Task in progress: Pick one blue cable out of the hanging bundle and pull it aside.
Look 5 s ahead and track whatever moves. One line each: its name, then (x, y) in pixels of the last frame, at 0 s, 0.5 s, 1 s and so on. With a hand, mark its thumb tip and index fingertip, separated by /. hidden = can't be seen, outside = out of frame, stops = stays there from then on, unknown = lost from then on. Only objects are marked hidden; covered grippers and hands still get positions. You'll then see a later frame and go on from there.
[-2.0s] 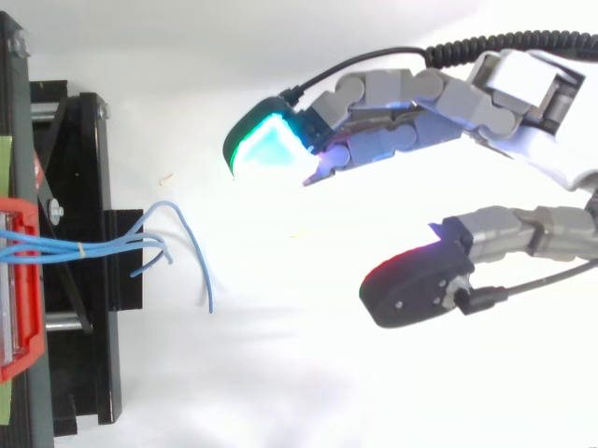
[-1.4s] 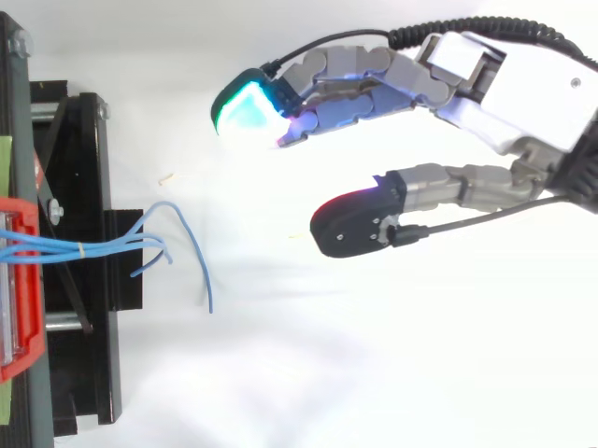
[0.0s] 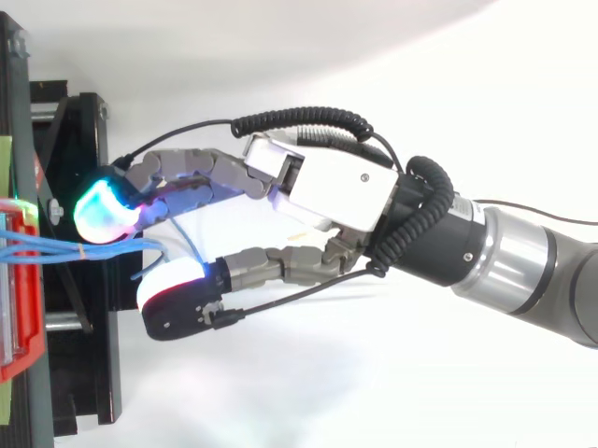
blue cable: (101, 247) (108, 267) (112, 273) (114, 268) (116, 266) (116, 272) (116, 278) (117, 284) (119, 283) (123, 275) (124, 277)
blue cable: (142, 224) (140, 266) (140, 275) (129, 281) (120, 286) (120, 288) (120, 290) (120, 295) (122, 296) (127, 287) (126, 288)
blue cable: (93, 254) (95, 271) (95, 277) (96, 274) (97, 272) (98, 276) (99, 281) (99, 287) (100, 288) (103, 281) (103, 283)
robot hand with glowing fingertips: (144, 291)/(97, 237) (142, 336)/(114, 287) (141, 336)/(125, 304) (121, 320)/(101, 294) (105, 309)/(83, 288) (103, 311)/(87, 299) (102, 314)/(90, 309) (104, 326)/(94, 318) (105, 326)/(99, 320) (97, 302)/(103, 312) (104, 312)/(106, 314)

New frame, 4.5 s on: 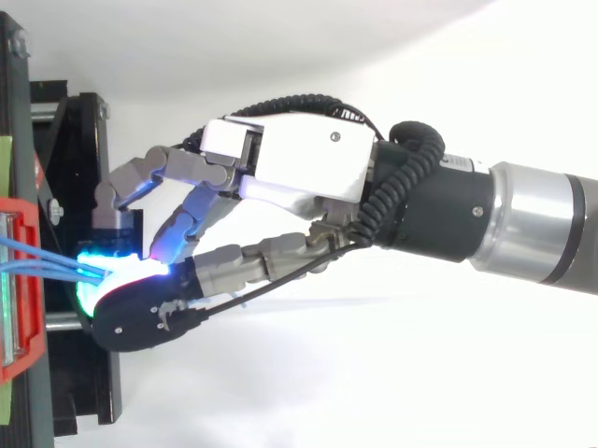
blue cable: (123, 275) (124, 277) (125, 280) (128, 273) (130, 272) (130, 273) (130, 275) (131, 273) (136, 271) (155, 263) (157, 264)
blue cable: (127, 287) (126, 288) (125, 289) (130, 283) (131, 285) (130, 286) (129, 286) (131, 281) (129, 278) (136, 274) (136, 277)
robot hand with glowing fingertips: (97, 302)/(103, 312) (104, 312)/(106, 314) (112, 321)/(109, 317) (108, 304)/(113, 311) (115, 303)/(120, 311) (120, 310)/(120, 313) (124, 318)/(118, 315) (121, 310)/(120, 314) (142, 325)/(122, 309) (130, 304)/(131, 302) (132, 304)/(128, 302)

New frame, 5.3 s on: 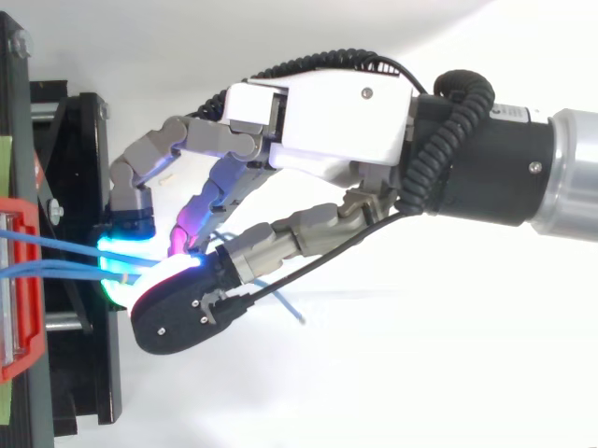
blue cable: (159, 264) (155, 261) (151, 257) (149, 258) (155, 257) (159, 257) (158, 250) (158, 245) (162, 248) (161, 247) (163, 240)
blue cable: (136, 278) (136, 273) (136, 269) (136, 271) (136, 273) (140, 271) (145, 265) (149, 263) (146, 269) (146, 267) (145, 260)
blue cable: (108, 275) (108, 272) (108, 268) (108, 271) (108, 273) (108, 270) (108, 267) (108, 265) (108, 270) (108, 268) (108, 262)
robot hand with glowing fingertips: (133, 304)/(127, 302) (130, 294)/(127, 300) (126, 284)/(127, 298) (130, 288)/(128, 297) (143, 295)/(136, 292) (172, 315)/(147, 294) (159, 292)/(150, 287) (151, 276)/(152, 282) (158, 288)/(151, 284) (173, 298)/(149, 284) (174, 288)/(149, 276)

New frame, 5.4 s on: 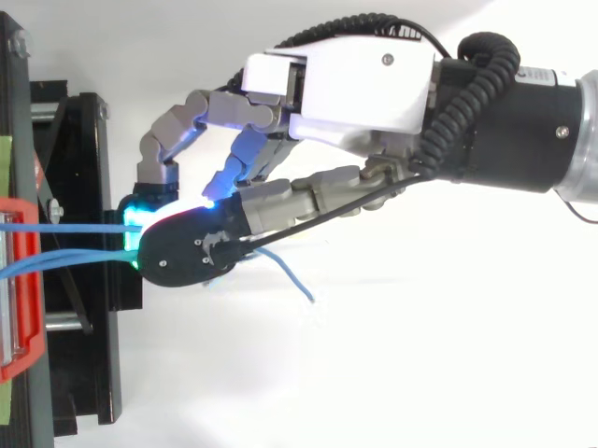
blue cable: (168, 230) (164, 239) (163, 237) (160, 234) (163, 233) (167, 231) (169, 227) (179, 222) (198, 218) (199, 223) (184, 239)
blue cable: (144, 255) (144, 263) (139, 255) (126, 194) (126, 198) stops
blue cable: (108, 257) (108, 264) (108, 268) (106, 269) (103, 268) stops
robot hand with glowing fingertips: (141, 245)/(151, 266) (165, 265)/(152, 267) (179, 276)/(150, 267) (149, 252)/(154, 267) (149, 251)/(155, 267) (152, 249)/(158, 266) (165, 245)/(174, 261) (188, 239)/(197, 256) (205, 234)/(212, 260) (211, 237)/(218, 266) (216, 269)/(209, 278)

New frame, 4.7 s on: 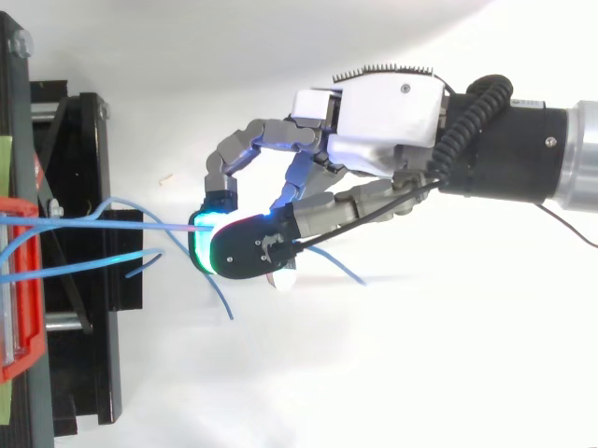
blue cable: (191, 228) (179, 246) (174, 246) (172, 251) (170, 262) (172, 268) (181, 270) (192, 266) (189, 259) (186, 259) (184, 257)
robot hand with glowing fingertips: (212, 241)/(219, 269) (219, 287)/(202, 284) (193, 255)/(204, 289) (186, 253)/(205, 290) (189, 264)/(198, 290) (190, 274)/(186, 291) (195, 281)/(189, 292) (209, 281)/(206, 291) (230, 280)/(227, 289) (240, 282)/(235, 290) (252, 282)/(242, 289)

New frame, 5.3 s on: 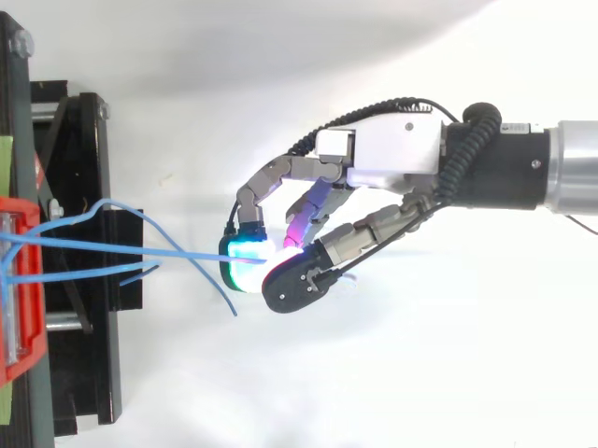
blue cable: (181, 255) (176, 263) (174, 269) (174, 266) (174, 266) (174, 267) (175, 269) (176, 267) (180, 254) (186, 243) (183, 245)
robot hand with glowing fingertips: (263, 280)/(249, 287) (259, 291)/(244, 293) (257, 287)/(246, 294) (253, 278)/(245, 290) (249, 280)/(247, 302) (253, 281)/(253, 301) (258, 281)/(259, 297) (259, 277)/(261, 294) (251, 266)/(261, 294) (249, 262)/(265, 293) (254, 268)/(269, 289)

